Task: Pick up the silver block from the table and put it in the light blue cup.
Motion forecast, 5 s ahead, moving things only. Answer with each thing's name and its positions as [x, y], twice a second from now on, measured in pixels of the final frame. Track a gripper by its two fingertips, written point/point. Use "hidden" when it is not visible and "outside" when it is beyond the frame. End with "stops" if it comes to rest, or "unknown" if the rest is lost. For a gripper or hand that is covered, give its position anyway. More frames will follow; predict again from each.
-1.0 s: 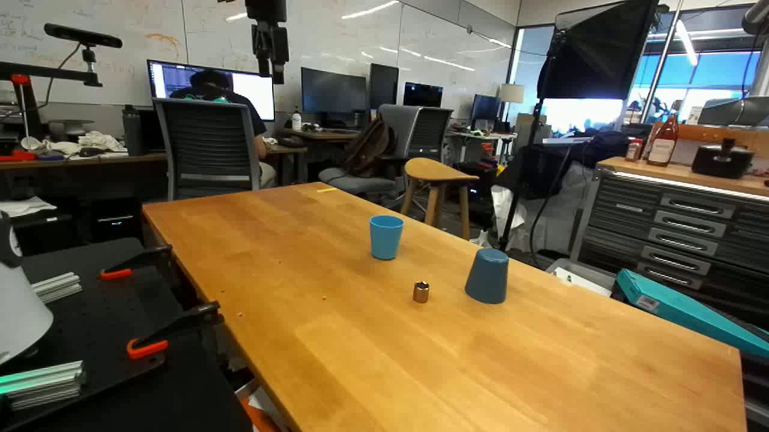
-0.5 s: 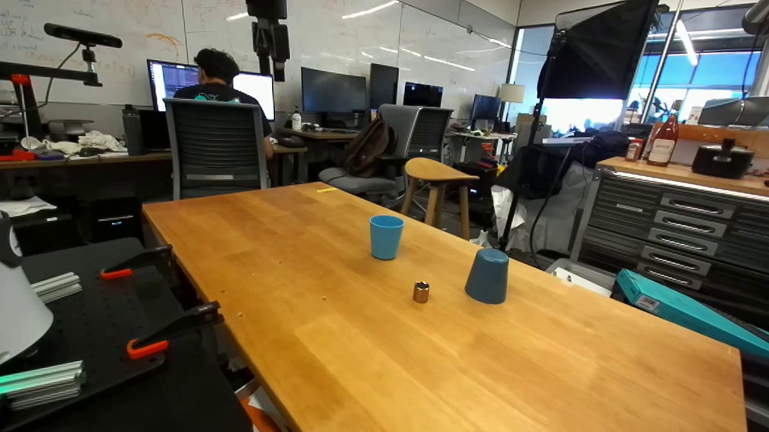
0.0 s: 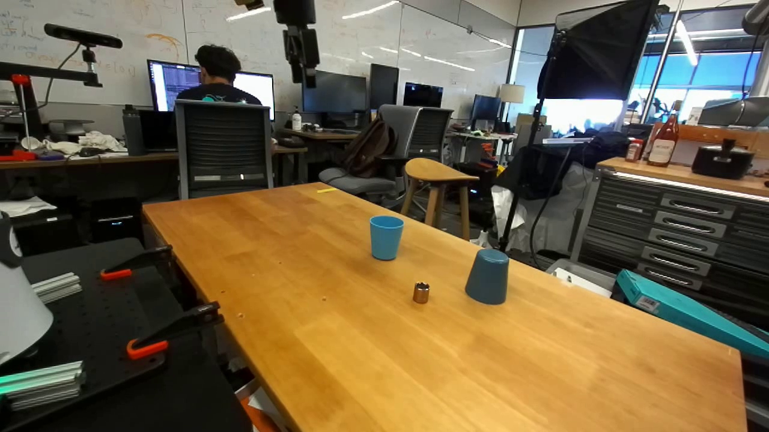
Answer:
small silver metal block: [421, 292] [421, 292] [421, 292] [421, 292] [421, 292] [421, 292] [421, 277] [421, 249] [421, 221] [407, 209] [390, 200]
gripper: [311, 87]/[299, 83] [415, 120]/[405, 115] [464, 218]/[460, 203] [442, 254]/[444, 235] [429, 278]/[432, 258] [422, 294]/[426, 271] [420, 302]/[424, 284] [423, 295]/[425, 287] [424, 237]/[425, 230] [401, 181]/[402, 175] [391, 194]/[391, 188]

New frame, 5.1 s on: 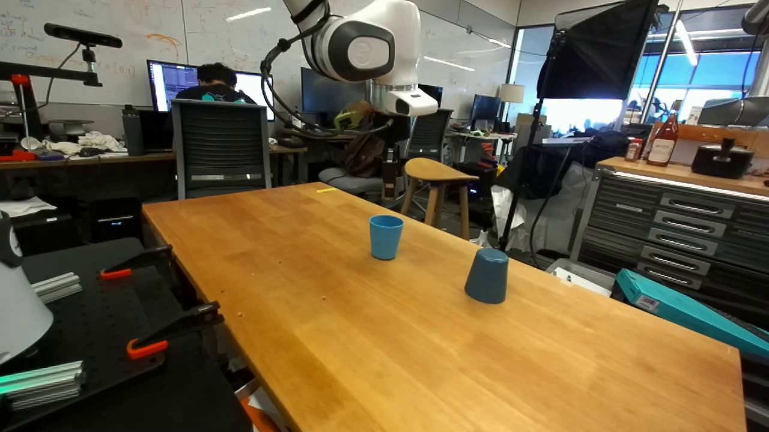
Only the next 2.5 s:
gripper: [390, 197]/[391, 191] [389, 216]/[390, 210] [387, 230]/[388, 224] [384, 247]/[386, 241] [385, 247]/[387, 238] [389, 233]/[389, 233]

